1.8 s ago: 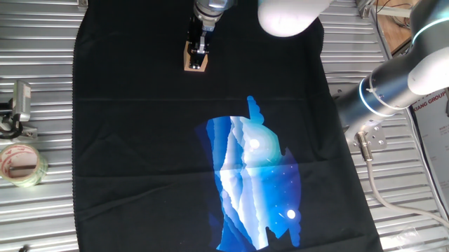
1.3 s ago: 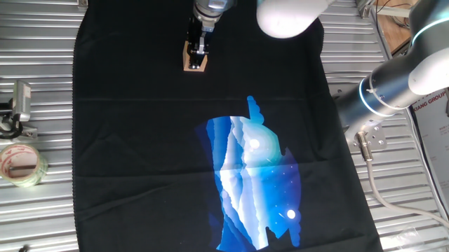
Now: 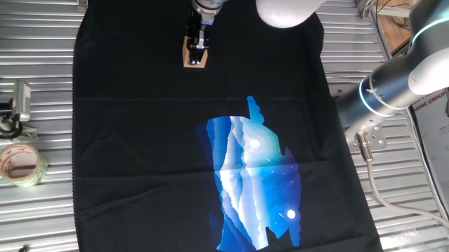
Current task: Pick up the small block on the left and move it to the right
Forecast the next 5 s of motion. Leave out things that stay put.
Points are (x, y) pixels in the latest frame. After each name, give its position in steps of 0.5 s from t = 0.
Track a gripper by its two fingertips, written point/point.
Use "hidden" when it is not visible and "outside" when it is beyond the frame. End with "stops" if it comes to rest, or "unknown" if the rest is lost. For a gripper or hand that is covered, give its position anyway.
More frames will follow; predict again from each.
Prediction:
small wooden block: (195, 52) (197, 48) (199, 47) (196, 52) (194, 60) (193, 64) (191, 68) stops
gripper: (189, 63)/(188, 47) (192, 60)/(190, 43) (193, 58)/(192, 41) (191, 62)/(190, 45) (187, 70)/(187, 53) (187, 75)/(187, 57) (183, 78)/(184, 61) stops

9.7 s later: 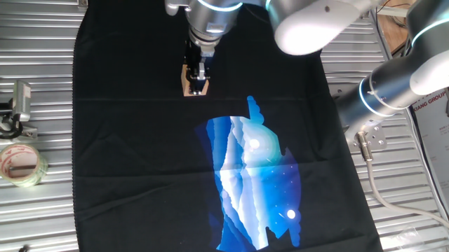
small wooden block: (195, 80) (196, 86) (202, 94) (202, 100) (203, 106) (204, 113) (206, 118) (207, 121) (205, 124) stops
gripper: (189, 91)/(186, 73) (190, 99)/(188, 80) (197, 106)/(196, 87) (196, 113)/(196, 93) (196, 120)/(197, 100) (197, 126)/(199, 105) (199, 130)/(201, 110) (200, 134)/(201, 113) (198, 138)/(198, 117) stops

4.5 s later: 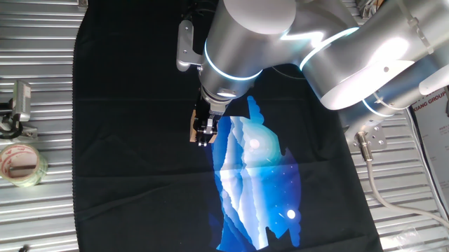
small wooden block: (203, 127) (204, 126) (204, 126) (204, 126) (202, 126) (202, 126) (202, 126) (204, 126) (206, 127) (207, 134) (206, 144)
gripper: (197, 139)/(197, 118) (197, 139)/(198, 118) (197, 139)/(198, 118) (198, 139)/(197, 118) (200, 139)/(195, 118) (201, 138)/(194, 118) (201, 139)/(193, 119) (200, 139)/(195, 118) (199, 139)/(195, 119) (204, 142)/(201, 122) (202, 155)/(200, 133)

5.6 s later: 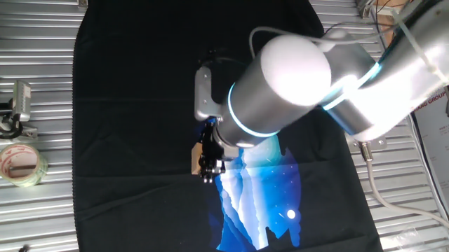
small wooden block: (205, 159) (207, 169) (210, 180) (210, 185) (210, 185) (210, 185) (208, 188) stops
gripper: (200, 174)/(199, 151) (202, 185)/(202, 161) (204, 196)/(204, 171) (205, 199)/(204, 175) (206, 199)/(203, 174) (205, 200)/(203, 175) (204, 201)/(202, 177) stops

